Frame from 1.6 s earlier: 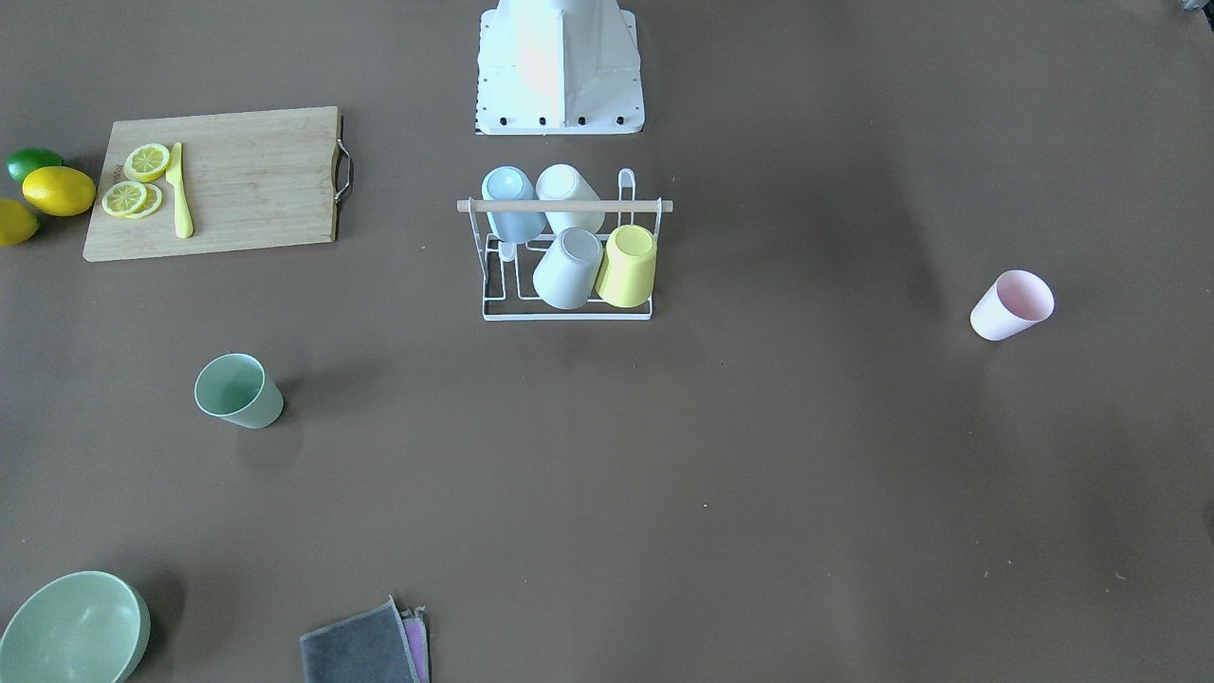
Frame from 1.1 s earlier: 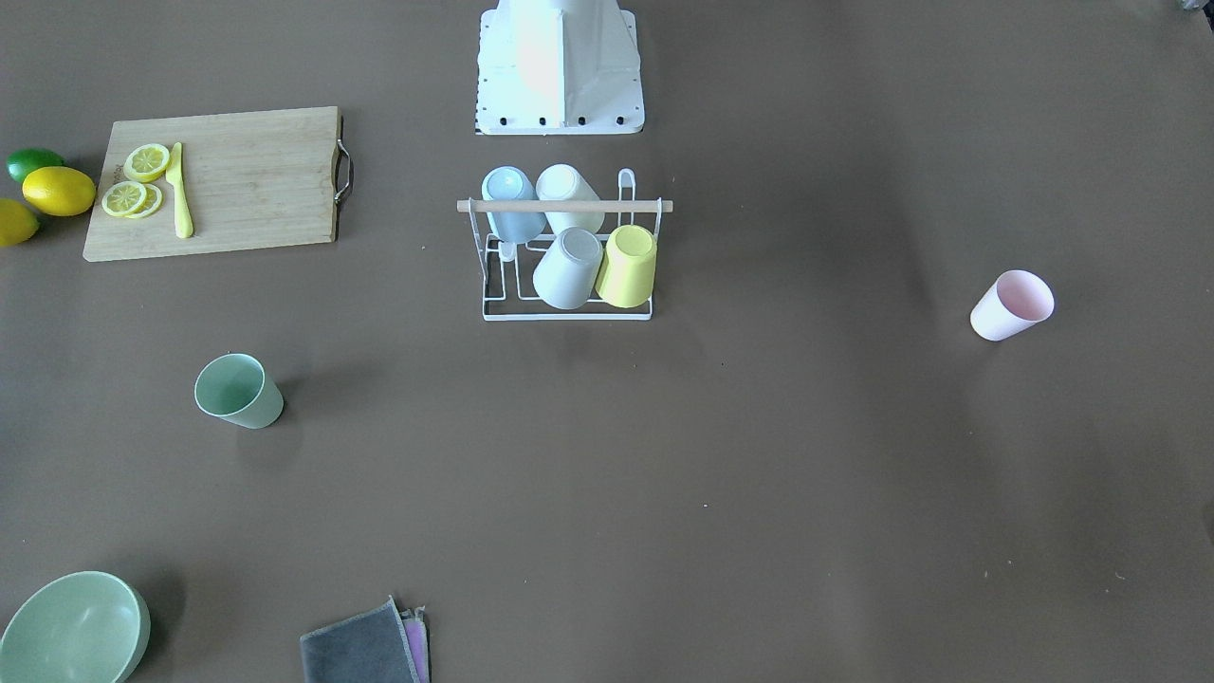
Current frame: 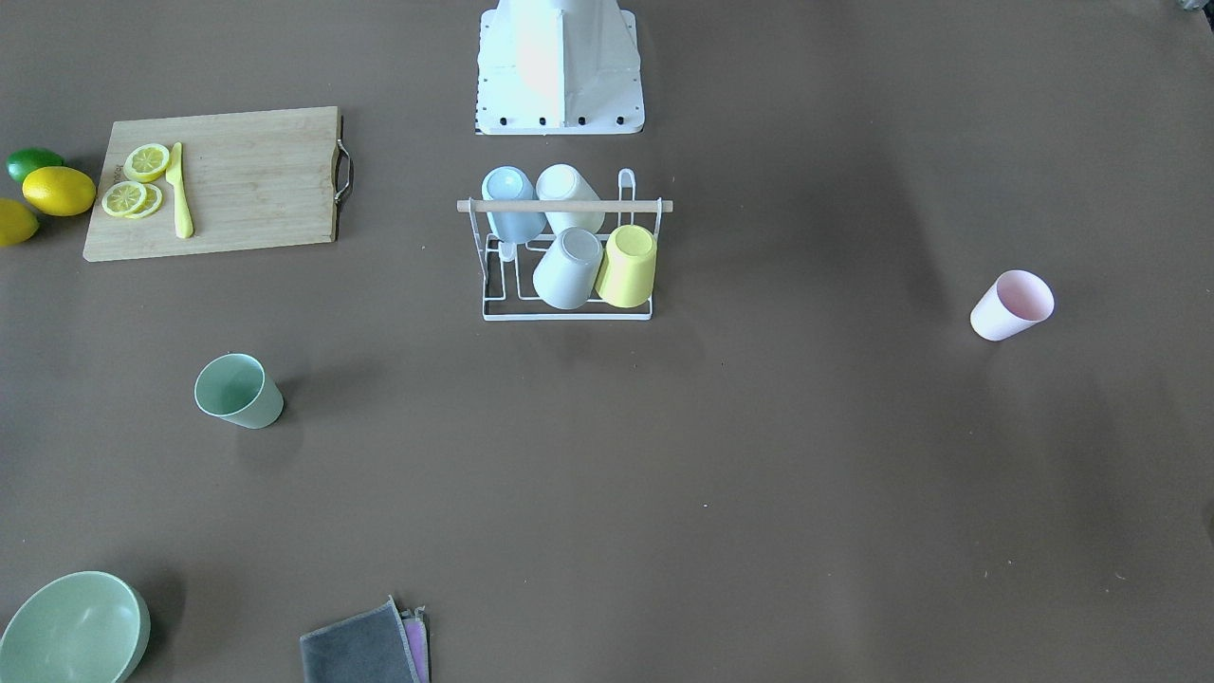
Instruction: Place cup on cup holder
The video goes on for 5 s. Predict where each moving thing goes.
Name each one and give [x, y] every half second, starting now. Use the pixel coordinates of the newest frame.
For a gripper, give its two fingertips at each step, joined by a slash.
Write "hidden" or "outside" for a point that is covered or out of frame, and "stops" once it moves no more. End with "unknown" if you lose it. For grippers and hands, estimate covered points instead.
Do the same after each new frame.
robot's left gripper: outside outside outside outside [1212, 356]/[1137, 353] [1156, 354]/[1075, 339] [1094, 362]/[1021, 336] [1074, 346]/[1009, 312] [1049, 341]/[991, 300] [1048, 342]/[992, 298] [1034, 337]/[981, 293]
robot's right gripper: outside outside outside outside outside outside outside outside [3, 341]/outside [164, 354]/[81, 366] [235, 407]/[149, 422]

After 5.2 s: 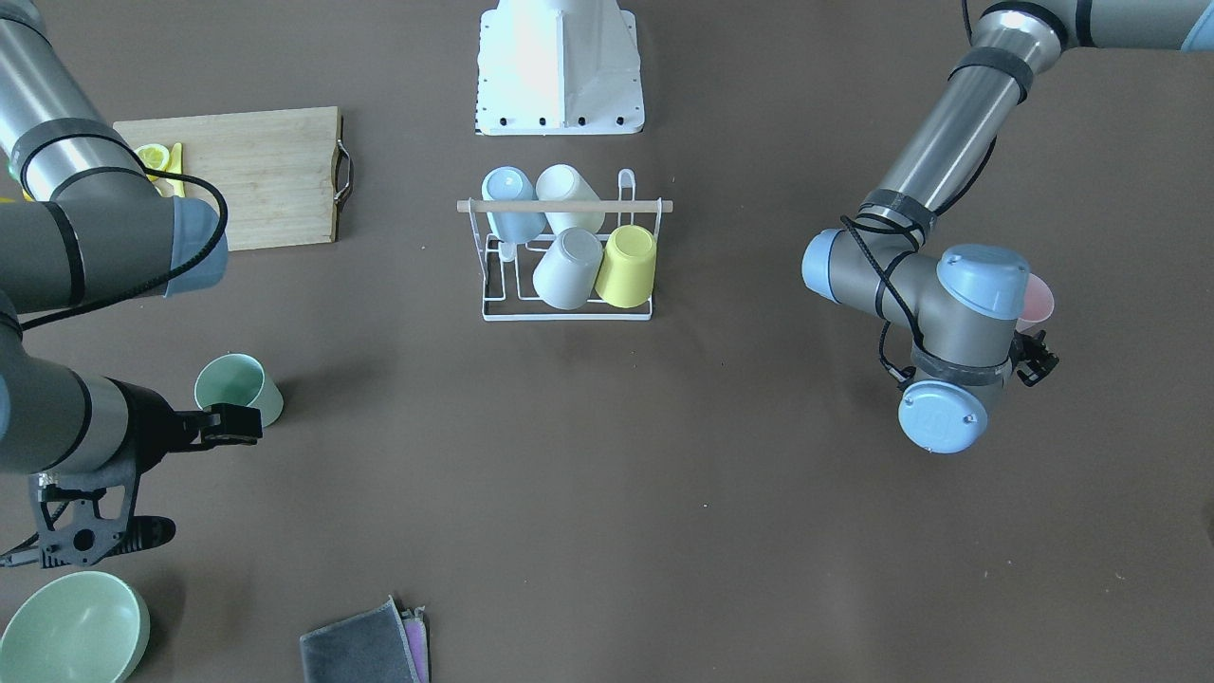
pink cup: [1011, 305] [1011, 305] [1011, 305] [1011, 305] [1011, 305] [1010, 305] [1008, 303] [1006, 302] [976, 288] [943, 272] [913, 253]
robot's left gripper: [1036, 335]/[983, 291] [1036, 328]/[985, 284] [1039, 327]/[989, 281] [1044, 324]/[995, 278] [1051, 320]/[1002, 274] [1051, 319]/[1003, 272] [1047, 317]/[1002, 273] [1036, 311]/[1001, 277] [998, 307]/[957, 280] [969, 273]/[921, 254] [941, 246]/[891, 230]
robot's right gripper: [251, 432]/[163, 449] [277, 447]/[194, 471] [283, 445]/[205, 472] [284, 453]/[207, 481] [283, 448]/[208, 477] [289, 424]/[217, 452] [289, 410]/[217, 437] [290, 402]/[219, 430] [291, 397]/[221, 425] [292, 391]/[223, 418] [280, 385]/[227, 405]

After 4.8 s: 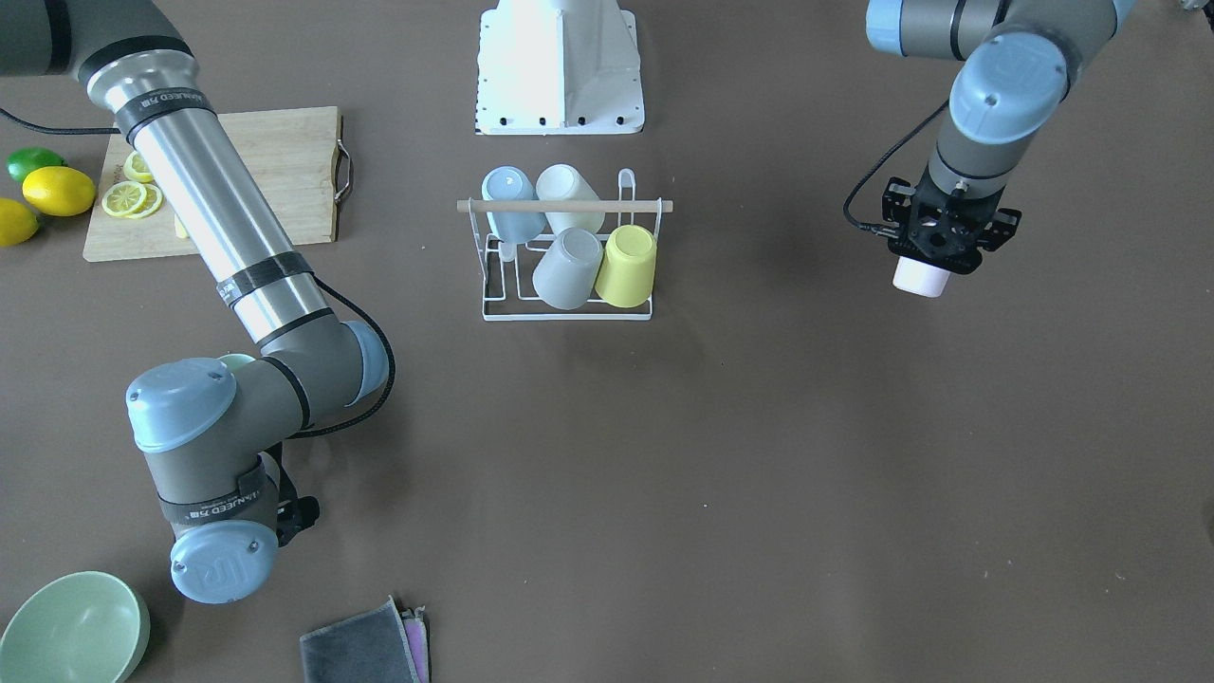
pink cup: [926, 264] [897, 240] [869, 217] [840, 193] [787, 163] [734, 132] [700, 117] [683, 116] [669, 129] [656, 143] [646, 150]
mint green cup: [245, 389] hidden hidden hidden hidden [353, 461] [375, 424] [416, 357] [444, 321] [469, 300] [503, 273]
robot's left gripper: [958, 253]/[909, 237] [914, 230]/[863, 214] [885, 222]/[832, 201] [837, 206]/[784, 181] [787, 177]/[733, 155] [742, 160]/[689, 143] [719, 135]/[666, 118] [703, 134]/[652, 119] [692, 151]/[641, 136] [675, 171]/[625, 155] [668, 175]/[617, 160]
robot's right gripper: [288, 387]/[219, 414] [276, 386]/[224, 405] [249, 410]/[191, 434] [295, 417]/[234, 449] [345, 436]/[286, 472] [378, 433]/[324, 476] [417, 414]/[371, 459] [459, 333]/[416, 385] [488, 306]/[449, 363] [500, 286]/[469, 340] [547, 259]/[523, 314]

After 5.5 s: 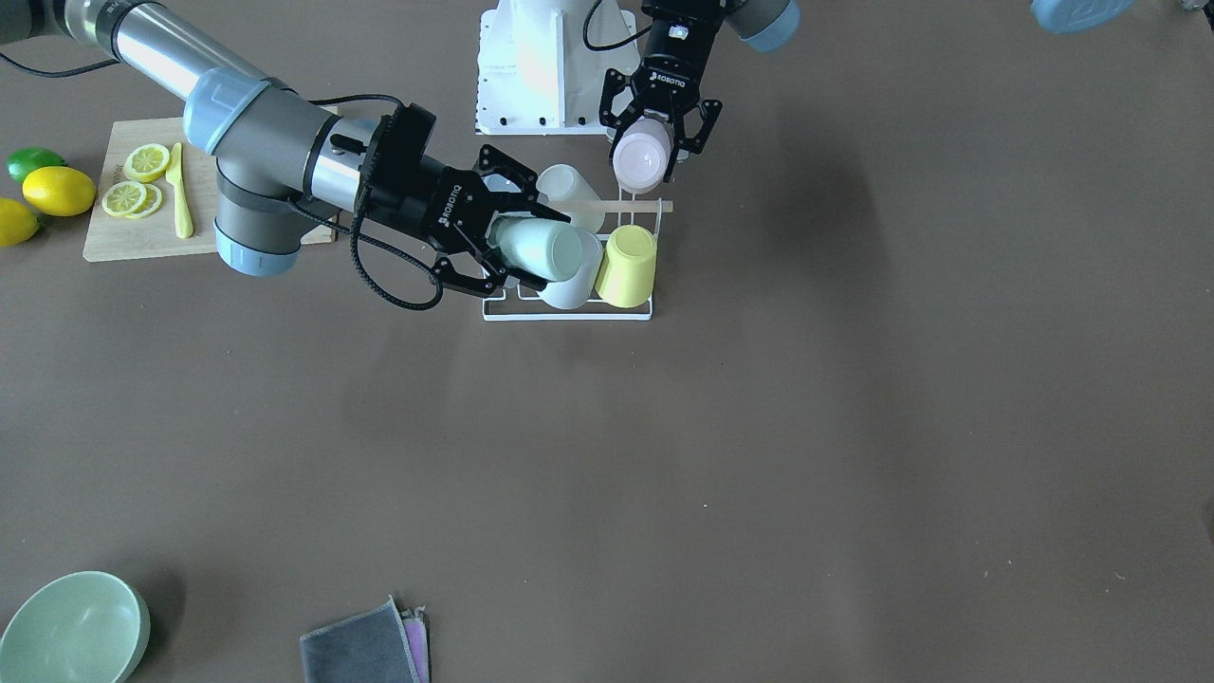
pink cup: [641, 154] [638, 156] [634, 159] [633, 163] [634, 169] [628, 182] [624, 192] stops
mint green cup: [539, 247] [537, 245] [535, 242] [531, 241] [522, 243] [514, 252] stops
robot's left gripper: [663, 179]/[613, 164] [655, 184]/[606, 168] [653, 186]/[604, 171] [654, 189]/[605, 175] [667, 188]/[599, 169] [672, 188]/[603, 169] [700, 194]/[629, 172] [748, 245]/[673, 223] [852, 314]/[771, 298] [1020, 345]/[939, 344] [1137, 336]/[1064, 350]
robot's right gripper: [571, 230]/[549, 287] [572, 222]/[553, 277] [571, 227]/[554, 281] [558, 222]/[542, 276] [549, 221]/[533, 275] [539, 210]/[516, 285] [509, 234]/[479, 313] [440, 343]/[390, 420] [393, 416]/[322, 474] [322, 381]/[234, 412] [174, 340]/[76, 357]

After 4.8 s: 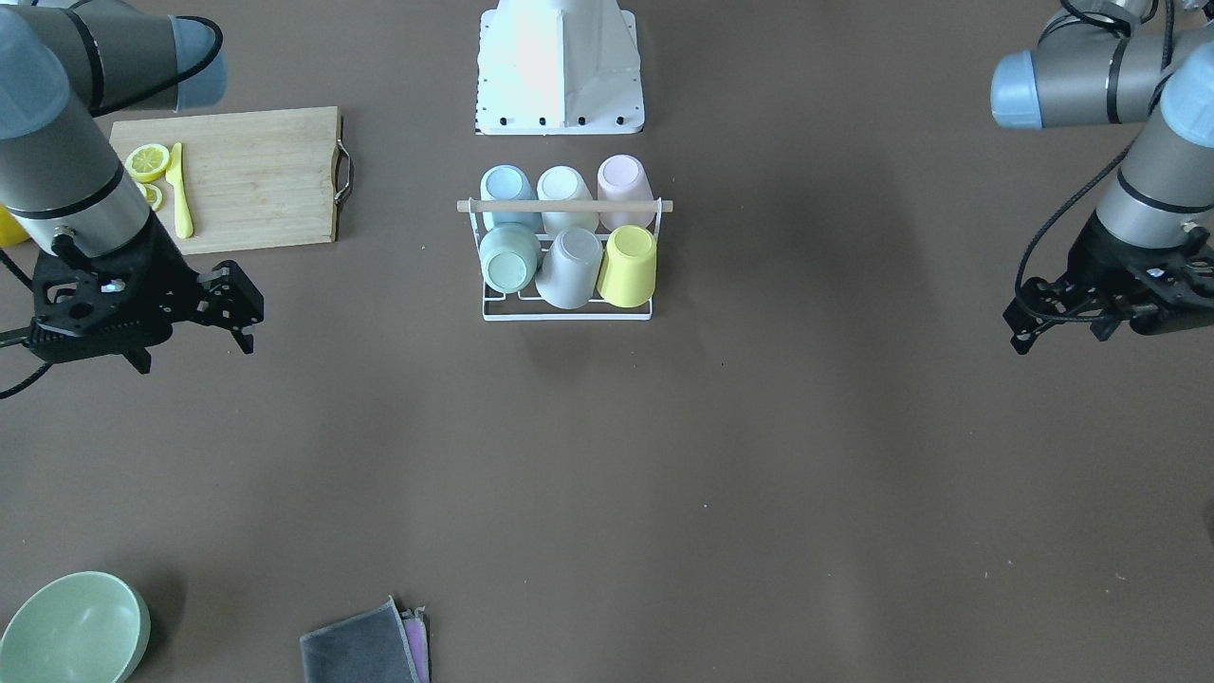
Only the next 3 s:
robot's left gripper: [1092, 340]/[1016, 350] [1202, 337]/[1128, 350] outside outside outside outside outside
robot's right gripper: [248, 349]/[153, 368] [73, 331]/outside outside outside outside stops

